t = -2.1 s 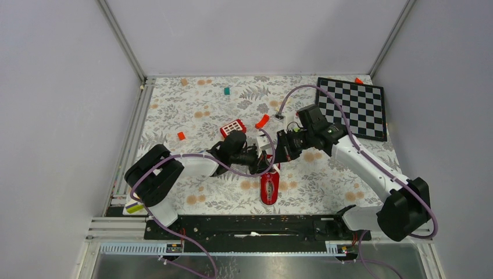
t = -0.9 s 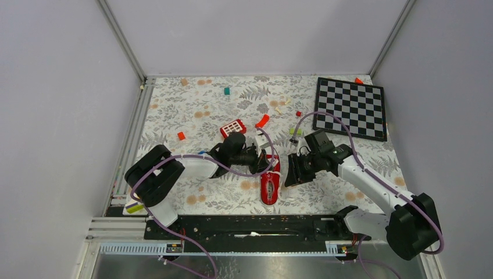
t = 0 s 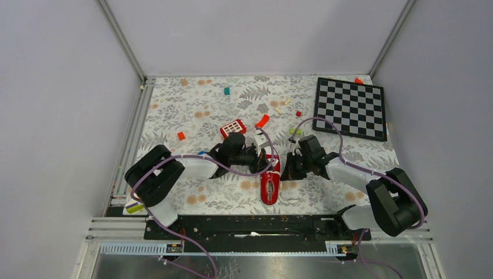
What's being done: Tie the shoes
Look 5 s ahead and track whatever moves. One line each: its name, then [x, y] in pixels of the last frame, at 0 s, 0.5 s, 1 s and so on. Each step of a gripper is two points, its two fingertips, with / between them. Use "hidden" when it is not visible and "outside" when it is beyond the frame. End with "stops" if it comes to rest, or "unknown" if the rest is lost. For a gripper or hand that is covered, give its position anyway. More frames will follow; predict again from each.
robot's right gripper: [281, 178]/[281, 178] [283, 176]/[283, 176] [281, 173]/[281, 173] [278, 165]/[278, 165] [275, 158]/[275, 158] [277, 153]/[277, 153] [273, 155]/[273, 155] [283, 165]/[289, 163] [280, 178]/[287, 176] [282, 179]/[282, 179] [278, 168]/[278, 168]

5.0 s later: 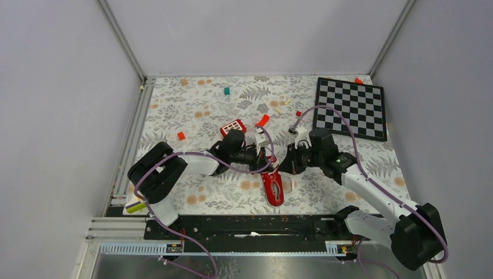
robot's left gripper: [274, 169]/[274, 169] [273, 172]/[273, 172] [271, 174]/[271, 174] [271, 174]/[271, 174] [271, 175]/[271, 175] [271, 174]/[271, 174] [271, 174]/[271, 174] [271, 174]/[271, 174] [271, 174]/[271, 174] [270, 178]/[270, 178] [269, 179]/[269, 179]
robot's right gripper: [278, 168]/[278, 168] [275, 166]/[275, 166] [273, 165]/[273, 165] [275, 165]/[275, 165] [278, 164]/[278, 164] [277, 163]/[277, 163] [276, 162]/[276, 162] [274, 161]/[274, 161] [274, 160]/[274, 160] [270, 153]/[273, 149] [278, 149]/[283, 144]

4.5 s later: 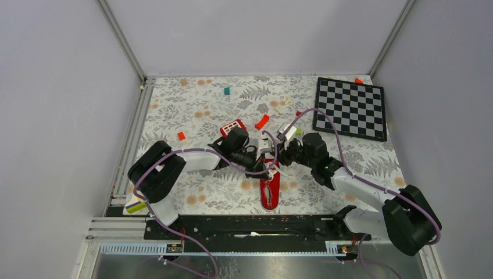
robot's right gripper: [270, 152]/[273, 148] [279, 148]/[285, 144] [281, 166]/[288, 165] [276, 170]/[278, 169] [274, 169]/[278, 168] [272, 166]/[276, 165] [270, 163]/[275, 162] [268, 163]/[271, 163] [267, 162]/[267, 162] [268, 164]/[268, 164] [270, 170]/[270, 170]

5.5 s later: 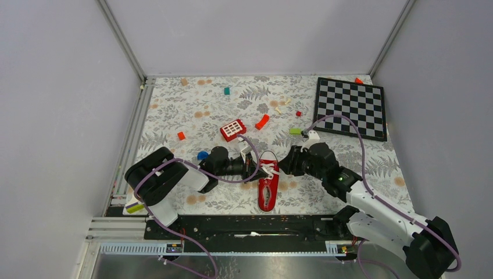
robot's right gripper: [278, 164]/[283, 163] [278, 180]/[285, 179] [278, 175]/[285, 172] [277, 178]/[284, 175] [276, 174]/[276, 174] [273, 174]/[278, 172] [274, 175]/[274, 175] [273, 180]/[273, 180] [273, 173]/[273, 173] [275, 167]/[275, 167] [270, 157]/[270, 157]

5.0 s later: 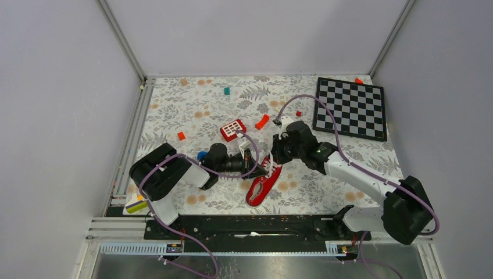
robot's right gripper: [269, 157]/[269, 157] [262, 156]/[262, 156] [264, 162]/[264, 162] [266, 163]/[266, 163] [278, 171]/[278, 171] [278, 177]/[278, 177] [276, 183]/[276, 183] [278, 187]/[278, 187] [280, 190]/[280, 190] stops

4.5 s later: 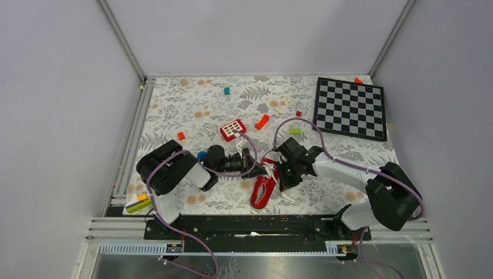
robot's left gripper: [268, 171]/[268, 171] [268, 170]/[268, 170] [267, 169]/[267, 169] [268, 170]/[268, 170] [268, 170]/[268, 170] [268, 170]/[268, 170] [263, 169]/[265, 173] [259, 167]/[262, 172] [267, 156]/[269, 161] [272, 162]/[272, 164] [271, 166]/[271, 168]
robot's right gripper: [281, 190]/[281, 190] [281, 191]/[281, 191] [281, 191]/[282, 191] [275, 175]/[281, 173] [268, 168]/[275, 166] [270, 167]/[270, 167] stops

